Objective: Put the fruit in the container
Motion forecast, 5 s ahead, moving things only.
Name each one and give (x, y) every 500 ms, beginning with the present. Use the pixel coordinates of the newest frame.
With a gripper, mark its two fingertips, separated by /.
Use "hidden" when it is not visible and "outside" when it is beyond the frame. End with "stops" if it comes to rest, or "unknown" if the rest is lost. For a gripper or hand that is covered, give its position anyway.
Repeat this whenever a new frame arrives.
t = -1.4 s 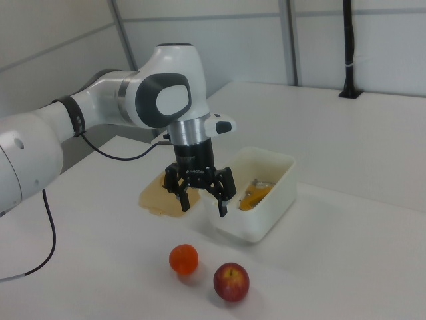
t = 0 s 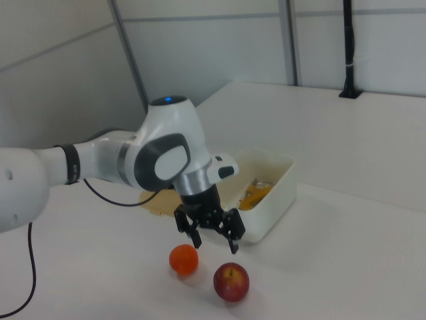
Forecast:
red apple: (231, 282) (231, 282) (232, 279) (231, 244) (231, 199) (232, 168) (240, 185) (248, 203) (250, 207) stops
orange: (184, 259) (184, 259) (184, 259) (184, 259) (184, 259) (184, 259) (184, 259) (184, 259) (184, 259) (184, 259) (187, 247)
gripper: (235, 250)/(201, 246) (246, 279)/(212, 276) (246, 285)/(216, 284) (241, 242)/(212, 239) (241, 169)/(215, 161) (241, 176)/(217, 167) (240, 185)/(212, 175) (203, 226)/(171, 220) (186, 258)/(155, 256) (199, 265)/(169, 265) (198, 262)/(172, 264)

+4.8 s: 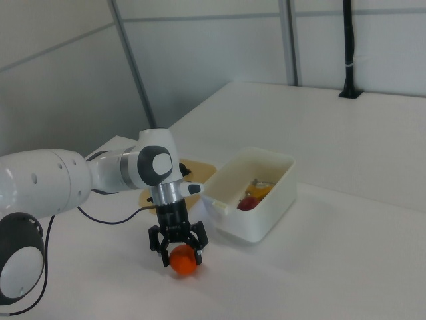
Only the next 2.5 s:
orange: (184, 259) (193, 225) (202, 191) (211, 192) (220, 202) (226, 208)
gripper: (199, 263)/(169, 265) (197, 258)/(174, 260) (207, 202)/(184, 200) (230, 184)/(208, 178) (228, 204)/(200, 199) (234, 208)/(203, 203)

